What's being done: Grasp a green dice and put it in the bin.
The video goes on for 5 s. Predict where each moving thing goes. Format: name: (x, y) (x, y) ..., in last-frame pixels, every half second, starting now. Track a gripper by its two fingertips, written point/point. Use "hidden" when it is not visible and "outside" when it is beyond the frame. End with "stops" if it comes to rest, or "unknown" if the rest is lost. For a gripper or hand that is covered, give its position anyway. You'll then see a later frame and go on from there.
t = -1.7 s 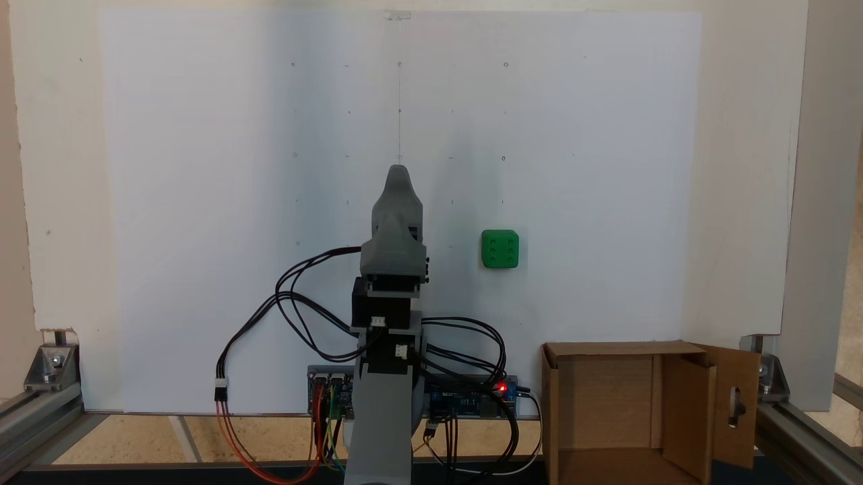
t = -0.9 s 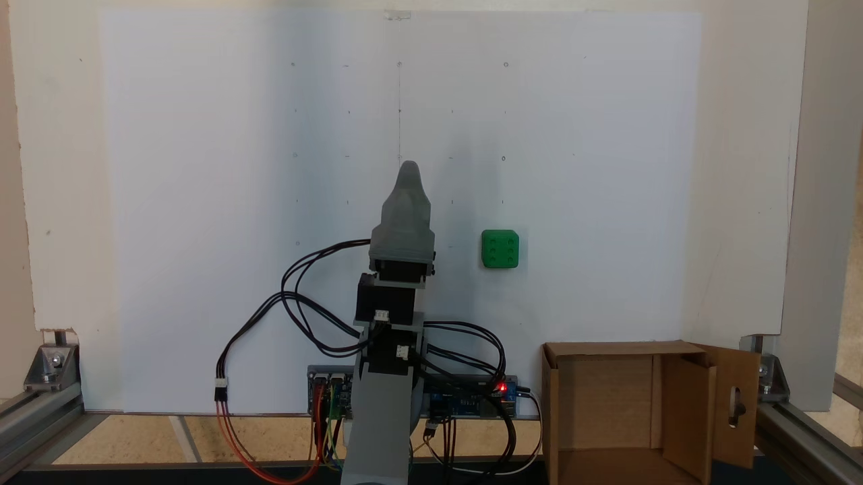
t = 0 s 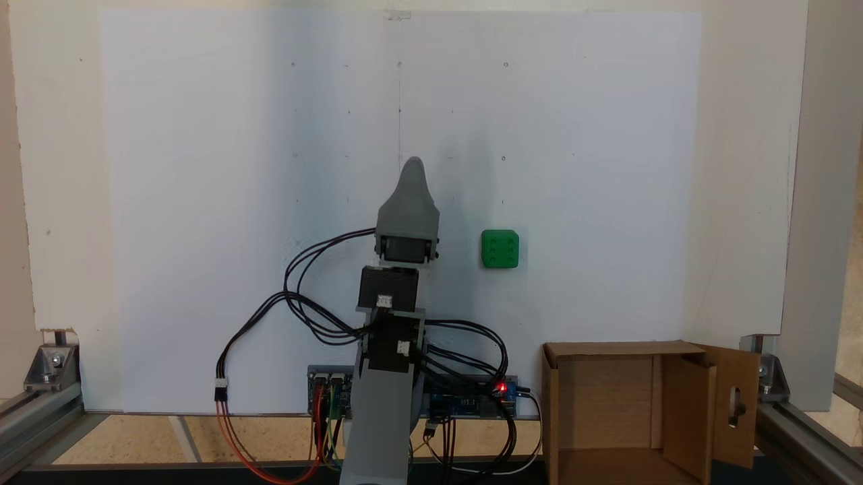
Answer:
gripper: (408, 161)/(410, 158) (423, 122)/(419, 155) (499, 196)/(468, 236) (496, 263)/(464, 311) (515, 238)/(492, 296) (522, 217)/(509, 277) (523, 212)/(511, 268) (510, 213)/(501, 268) (506, 207)/(500, 262) (508, 203)/(503, 257) (510, 200)/(504, 253)

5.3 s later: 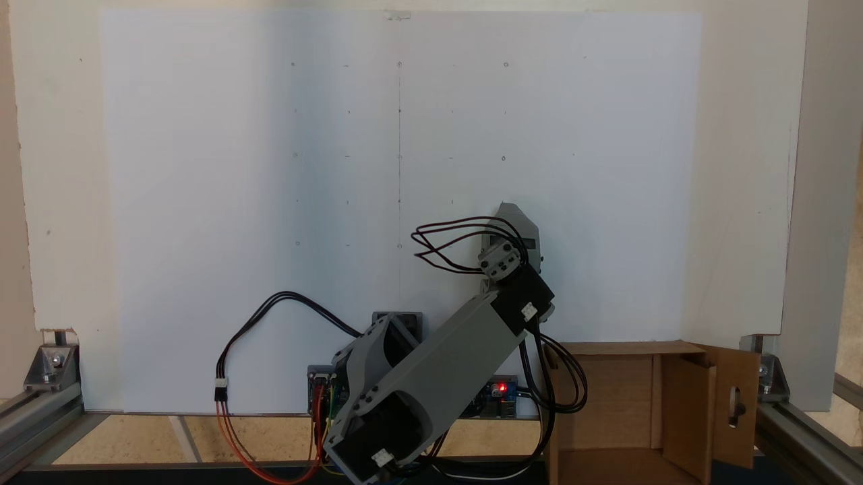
green dice: hidden hidden hidden hidden hidden (539, 272) (630, 374) (640, 415) (596, 410) hidden (581, 408)
gripper: (509, 200)/(504, 251) (511, 201)/(506, 247) (509, 206)/(505, 246) (509, 218)/(507, 242) (518, 189)/(512, 217) (592, 255)/(565, 273) (699, 391)/(661, 389) (699, 433)/(666, 425) (738, 438)/(668, 427) (781, 363)/(697, 365) (514, 120)/(487, 173)

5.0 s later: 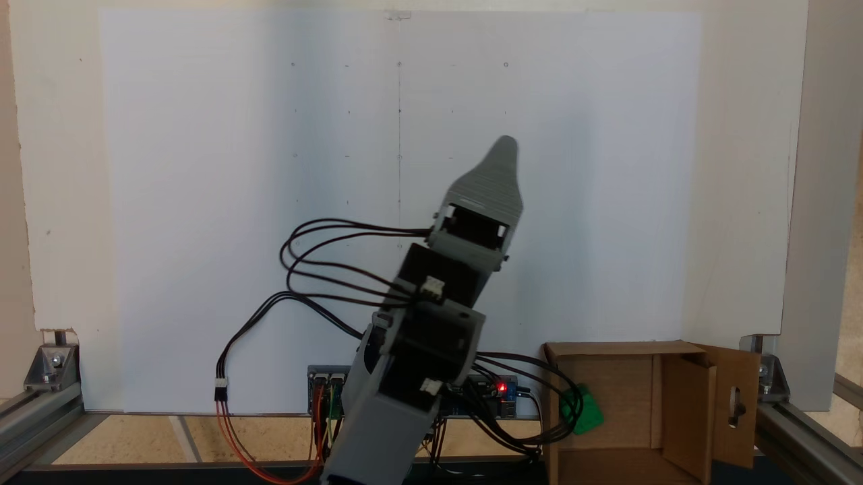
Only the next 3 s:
gripper: (514, 120)/(487, 173) (418, 131)/(416, 174) (385, 152)/(392, 183) (399, 165)/(404, 172) (396, 204)/(404, 182) (395, 204)/(403, 182) unknown

